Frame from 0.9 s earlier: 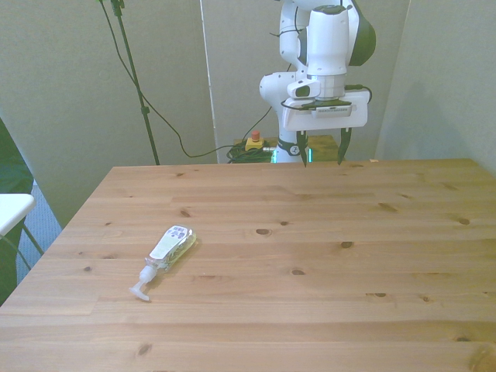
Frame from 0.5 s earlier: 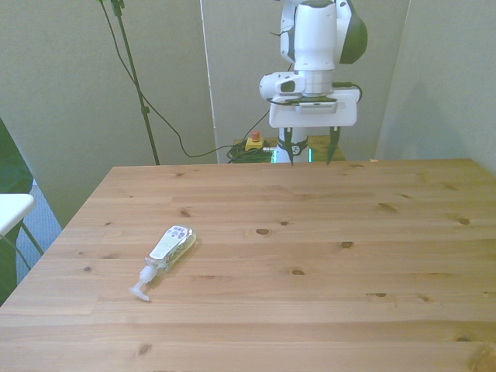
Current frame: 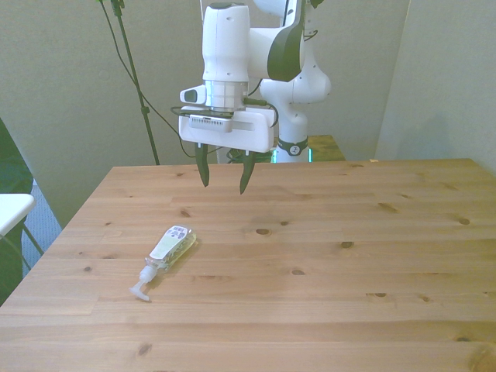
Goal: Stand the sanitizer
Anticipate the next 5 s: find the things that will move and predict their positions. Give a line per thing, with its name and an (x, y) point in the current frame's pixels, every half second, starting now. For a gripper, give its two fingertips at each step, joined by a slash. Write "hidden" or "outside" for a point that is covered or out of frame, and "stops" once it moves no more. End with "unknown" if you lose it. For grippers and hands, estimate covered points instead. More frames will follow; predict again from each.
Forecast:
clear sanitizer pump bottle: (167, 255) (167, 255) (167, 255) (167, 255) (166, 255) (166, 252) (181, 236) (196, 221) (215, 218) (241, 241) (259, 265)
robot gripper: (206, 186)/(241, 194) (157, 219)/(188, 234) (136, 250)/(163, 270) (129, 268)/(154, 291) (130, 271)/(149, 290) (138, 269)/(149, 280) (155, 244)/(165, 256) (172, 220)/(182, 232) (191, 210)/(201, 221) (216, 226)/(229, 237) (237, 245)/(251, 257)

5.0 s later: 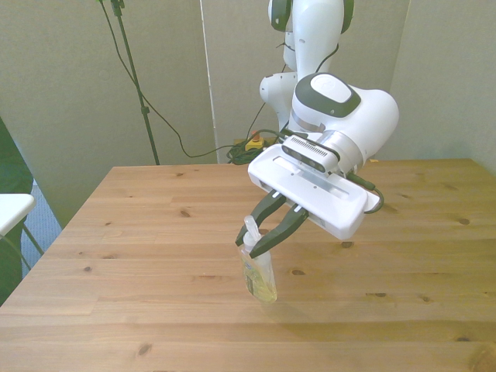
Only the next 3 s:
clear sanitizer pump bottle: (259, 265) (255, 278) (254, 285) (255, 284) stops
robot gripper: (237, 245)/(251, 257) (234, 257)/(248, 270) (232, 265)/(246, 278) (232, 264)/(248, 279) (230, 257)/(257, 282) (240, 235)/(280, 263) (266, 219)/(307, 237)

